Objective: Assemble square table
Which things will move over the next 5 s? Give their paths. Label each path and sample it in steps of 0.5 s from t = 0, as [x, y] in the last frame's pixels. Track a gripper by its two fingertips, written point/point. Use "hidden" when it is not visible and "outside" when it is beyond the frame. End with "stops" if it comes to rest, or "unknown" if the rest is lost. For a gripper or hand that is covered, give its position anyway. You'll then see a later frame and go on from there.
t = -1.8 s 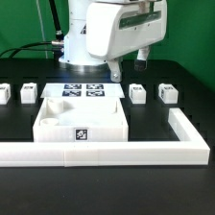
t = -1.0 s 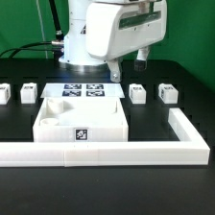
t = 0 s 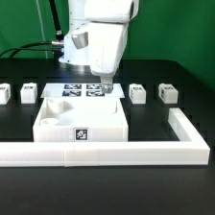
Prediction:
white square tabletop: [81, 119] [81, 119] [81, 119] [81, 119] [81, 119] [81, 119] [82, 119] [87, 120] [100, 122] [123, 126] [135, 128]
gripper: [107, 90]/[112, 78] [95, 95]/[98, 83] [95, 97]/[96, 85] [93, 104]/[93, 90] [91, 106]/[90, 92] [92, 112]/[91, 98] [91, 106]/[91, 104] [91, 106]/[91, 104] [107, 108]/[107, 107] [129, 113]/[129, 112] [140, 116]/[139, 114]

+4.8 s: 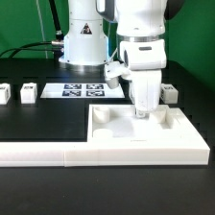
gripper: [139, 115]/[139, 113] [139, 116]/[138, 114] [141, 122]/[136, 109] [137, 104]/[139, 93] [139, 92]/[144, 84] [137, 89]/[158, 83] [145, 88]/[172, 84] [155, 87]/[181, 83] [155, 84]/[181, 81] [156, 82]/[182, 80] [157, 85]/[183, 82]

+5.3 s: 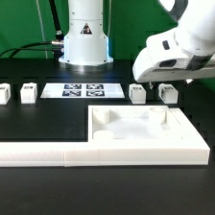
white table leg: [168, 93] [168, 93] [168, 93] [168, 93] [167, 92] [167, 82] [166, 78] [166, 72] [167, 73] [165, 72] [165, 76]
gripper: [156, 87]/[181, 85] [156, 88]/[181, 86] [154, 90]/[178, 88] [160, 90]/[173, 89] [161, 90]/[171, 89] [158, 68]/[169, 66] [158, 77]/[169, 75] [157, 68]/[170, 65] [157, 73]/[171, 71] [154, 70]/[167, 69] [152, 79]/[166, 77]

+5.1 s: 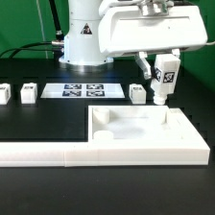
white table leg: [165, 78] [174, 97] [174, 97] [176, 104] [175, 111] [174, 113] stops
gripper: [154, 78]/[168, 76] [162, 96]/[177, 94] [162, 97]/[177, 95] [163, 105]/[179, 103] [162, 112]/[177, 110] [161, 114]/[176, 112] [152, 117]/[183, 113] [152, 104]/[186, 100] [157, 99]/[192, 94] [161, 101]/[195, 93] [152, 105]/[187, 97]

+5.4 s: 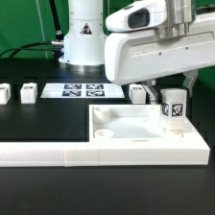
white table leg: [173, 112] [172, 112] [171, 112] [172, 112] [174, 112] [174, 112] [174, 112] [175, 112] [173, 112] [171, 112] [169, 111]
gripper: [160, 103]/[181, 98] [161, 102]/[178, 99] [163, 101]/[181, 101] [166, 101]/[182, 102] [158, 101]/[195, 101] [158, 103]/[197, 99] [162, 104]/[192, 97] [168, 105]/[188, 99] [171, 104]/[183, 101] [165, 105]/[181, 102] [159, 105]/[178, 103]

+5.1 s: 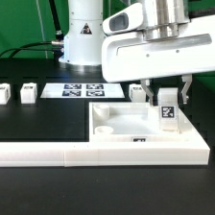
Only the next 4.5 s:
white square tabletop: [135, 125] [135, 126] [133, 126] [132, 125] [132, 125] [132, 125] [131, 125] [130, 125] [133, 126] [135, 126]
gripper: [159, 105]/[177, 103] [161, 104]/[177, 104] [161, 104]/[177, 104] [151, 106]/[190, 103] [159, 105]/[197, 100] [156, 105]/[187, 98] [161, 104]/[175, 101] [159, 105]/[174, 102] [161, 104]/[179, 102] [160, 103]/[177, 103]

